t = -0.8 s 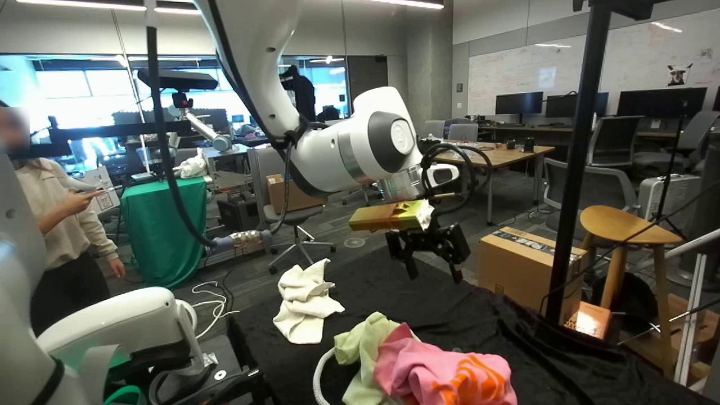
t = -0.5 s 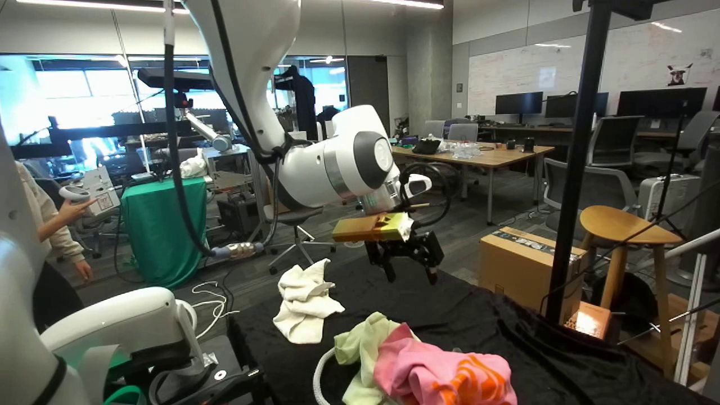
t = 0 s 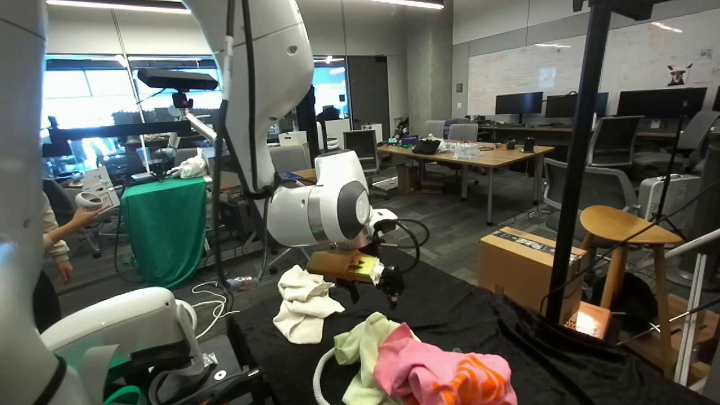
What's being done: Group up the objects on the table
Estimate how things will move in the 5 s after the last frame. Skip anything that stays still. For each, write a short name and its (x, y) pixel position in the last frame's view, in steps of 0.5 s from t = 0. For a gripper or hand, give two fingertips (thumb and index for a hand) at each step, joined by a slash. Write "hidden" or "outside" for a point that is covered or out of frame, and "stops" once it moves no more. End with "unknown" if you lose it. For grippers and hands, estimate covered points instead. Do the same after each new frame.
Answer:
white towel: (306, 303) (306, 303) (306, 303) (306, 303) (307, 304) (307, 305) (309, 302) (330, 290) (364, 282) (380, 278) (392, 281)
hand on the left: (89, 206)/(102, 208) (103, 202)/(116, 200) (106, 202)/(119, 201) (106, 204)/(119, 204) (105, 204)/(118, 206) (98, 197)/(112, 197) (82, 177)/(96, 177) (55, 163)/(70, 165) (32, 151)/(49, 153) (27, 141)/(43, 139) (33, 145)/(50, 143)
hand on the right: (61, 279)/(66, 283) (52, 280)/(59, 287) (52, 278)/(59, 285) (53, 277)/(60, 283) (55, 277)/(61, 283) (60, 276)/(66, 281) (73, 271)/(81, 275) outside outside (74, 276)/(81, 280) (72, 276)/(80, 281)
gripper: (392, 305)/(357, 300) (352, 307)/(320, 302) (337, 294)/(308, 289) (327, 297)/(302, 288) (321, 304)/(302, 296) (315, 303)/(310, 301) (319, 292)/(318, 291) (339, 267)/(337, 266) (370, 256)/(367, 255) (382, 235)/(379, 234) (393, 225)/(392, 224)

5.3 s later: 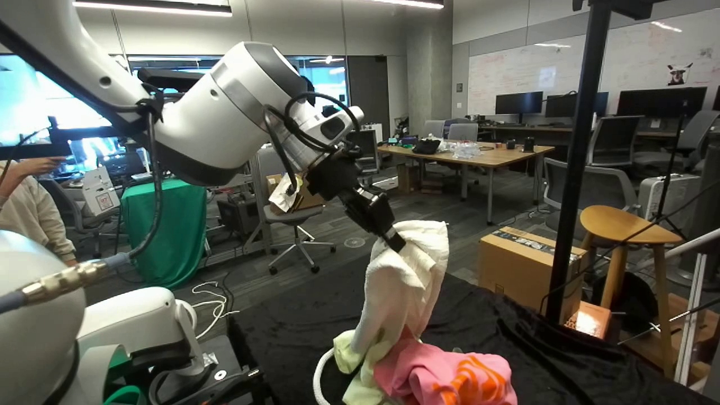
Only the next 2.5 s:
white towel: (398, 289) (394, 305) (394, 361) stops
hand on the left: (46, 159)/(64, 159) (58, 159)/(76, 160) (48, 159)/(68, 159) (35, 143)/(51, 144) (22, 127)/(35, 129) (9, 113)/(19, 116)
gripper: (402, 245)/(400, 245) (395, 263)/(392, 263) (399, 268)/(381, 269) (369, 281)/(340, 280) (336, 246)/(309, 249) (323, 196)/(297, 202)

